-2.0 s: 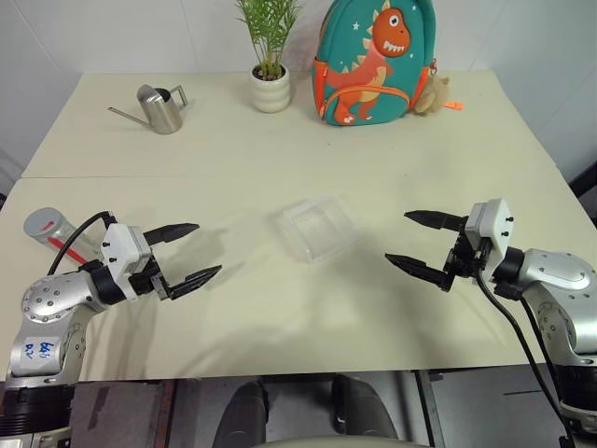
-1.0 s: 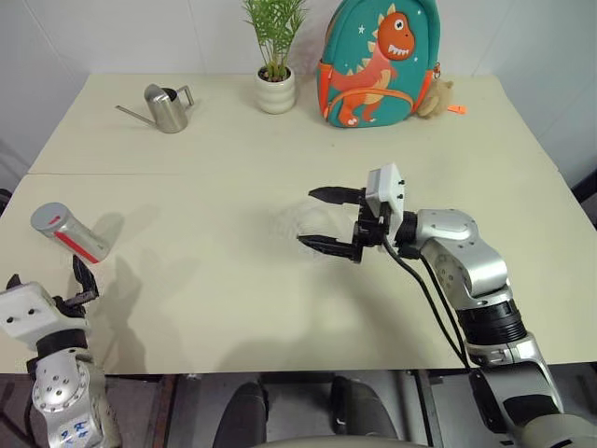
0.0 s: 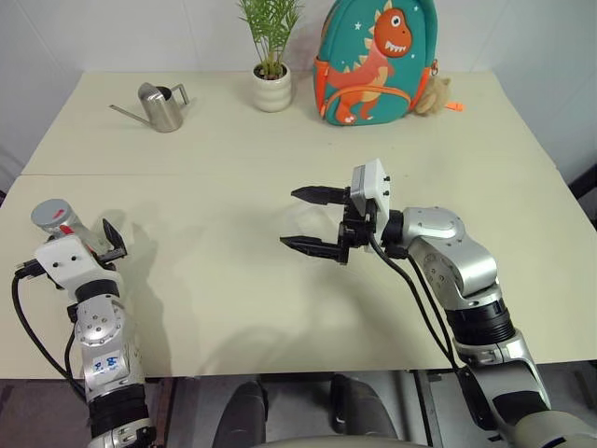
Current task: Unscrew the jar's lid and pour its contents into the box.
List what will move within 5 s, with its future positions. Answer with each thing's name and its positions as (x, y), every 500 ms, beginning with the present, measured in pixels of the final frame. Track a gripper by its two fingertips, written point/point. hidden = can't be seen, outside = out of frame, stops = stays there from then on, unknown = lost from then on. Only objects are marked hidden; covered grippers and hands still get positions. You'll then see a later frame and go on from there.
silver jar with red stripe: (73, 231) (73, 230) (73, 230) (195, 210) (259, 221) (267, 223) (268, 224) (277, 238) (259, 222) (263, 216) (263, 213)
grey lid with red arrow: (51, 214) (52, 212) (54, 212) (186, 185) (256, 195) (264, 198) (265, 200) (276, 214) (257, 198) (260, 191) (260, 186)
left gripper: (51, 236)/(104, 218) (53, 231)/(93, 216) (55, 226)/(82, 215) (193, 198)/(215, 208) (258, 206)/(277, 229) (267, 206)/(287, 231) (268, 206)/(288, 231) (282, 218)/(298, 253) (263, 205)/(281, 234) (265, 200)/(283, 226) (265, 197)/(284, 221)
right gripper: (290, 193)/(279, 239) (292, 195)/(280, 240) (294, 197)/(281, 241) (290, 157)/(272, 202) (256, 170)/(238, 217) (249, 173)/(233, 208) (251, 175)/(237, 204) (246, 193)/(257, 233) (271, 137)/(275, 190) (259, 153)/(251, 201) (267, 152)/(258, 197)

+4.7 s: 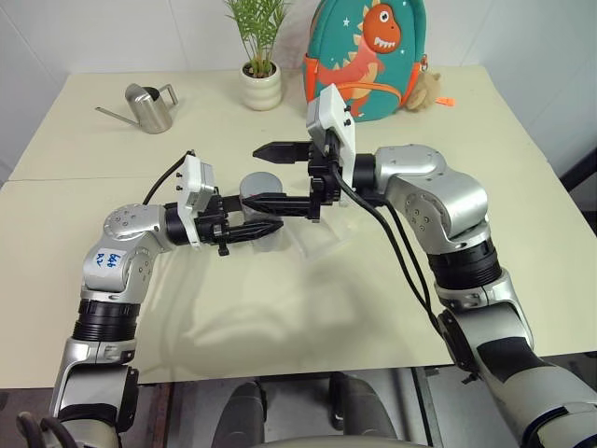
right gripper: (252, 154)/(241, 201) (277, 150)/(269, 195) (278, 155)/(274, 203) (263, 165)/(259, 215) (285, 152)/(278, 196) (287, 145)/(278, 188) (259, 149)/(251, 197) (248, 158)/(238, 203) (256, 161)/(247, 206) (265, 163)/(258, 207) (260, 162)/(255, 207)

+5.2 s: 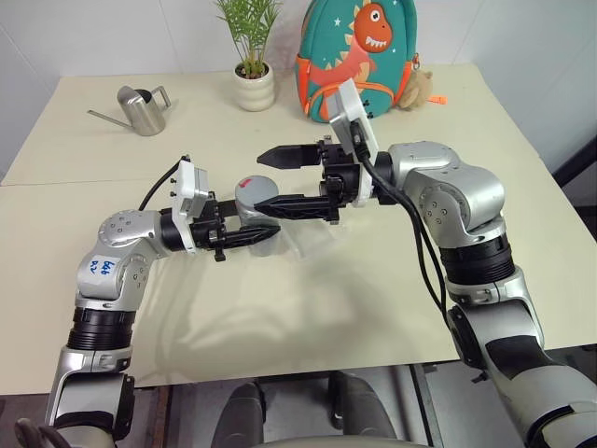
silver jar with red stripe: (260, 218) (259, 218) (257, 220) (242, 212) (249, 200) (272, 176) (288, 149) (310, 142) (314, 146) (302, 122) (177, 171)
grey lid with red arrow: (257, 193) (256, 192) (285, 125) (424, 205) (430, 231) (431, 231) (437, 234) (438, 233) (437, 232) (433, 231) (428, 229)
left gripper: (262, 203)/(281, 228) (261, 203)/(280, 228) (259, 205)/(278, 231) (244, 199)/(264, 220) (252, 189)/(271, 209) (277, 166)/(291, 190) (287, 145)/(303, 135) (319, 153)/(331, 137) (326, 161)/(337, 148) (312, 132)/(323, 115) (174, 172)/(197, 162)
right gripper: (257, 161)/(253, 206) (250, 171)/(246, 209) (279, 112)/(271, 140) (435, 200)/(409, 211) (444, 217)/(413, 231) (406, 197)/(383, 231) (397, 195)/(375, 232) (391, 200)/(369, 235) (389, 200)/(366, 233) (384, 203)/(361, 235) (386, 198)/(365, 232)

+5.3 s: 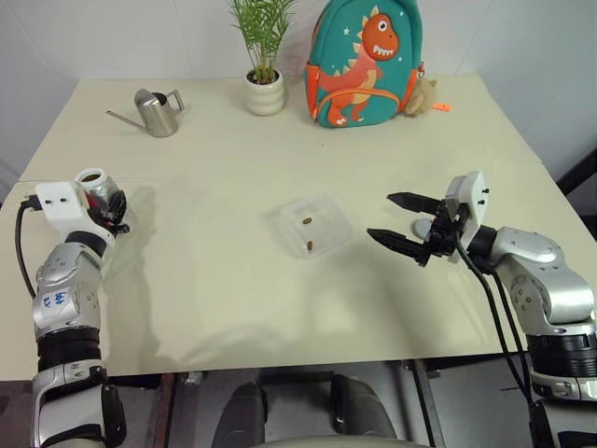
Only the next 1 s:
silver jar with red stripe: (103, 200) (95, 213) (95, 217)
left gripper: (91, 197)/(121, 190) (79, 211)/(118, 206) (77, 250)/(123, 260)
right gripper: (386, 196)/(367, 230) (375, 199)/(357, 234) (376, 203)/(361, 240)

